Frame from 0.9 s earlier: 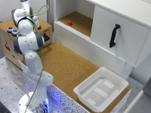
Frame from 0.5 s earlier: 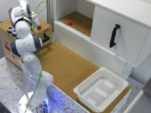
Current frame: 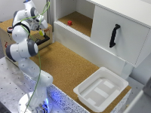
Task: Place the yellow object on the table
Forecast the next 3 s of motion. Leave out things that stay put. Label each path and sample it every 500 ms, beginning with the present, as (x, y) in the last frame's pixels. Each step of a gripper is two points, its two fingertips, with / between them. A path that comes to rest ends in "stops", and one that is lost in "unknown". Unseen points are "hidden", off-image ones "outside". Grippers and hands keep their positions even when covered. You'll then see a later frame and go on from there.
yellow object: (42, 33) (53, 40) (62, 46) (73, 52) (78, 61) (82, 68) (84, 69)
gripper: (43, 31)/(41, 31) (55, 39)/(52, 38) (64, 44)/(62, 44) (74, 50)/(71, 49) (80, 59)/(78, 58) (83, 65)/(80, 64) (86, 66)/(83, 64)

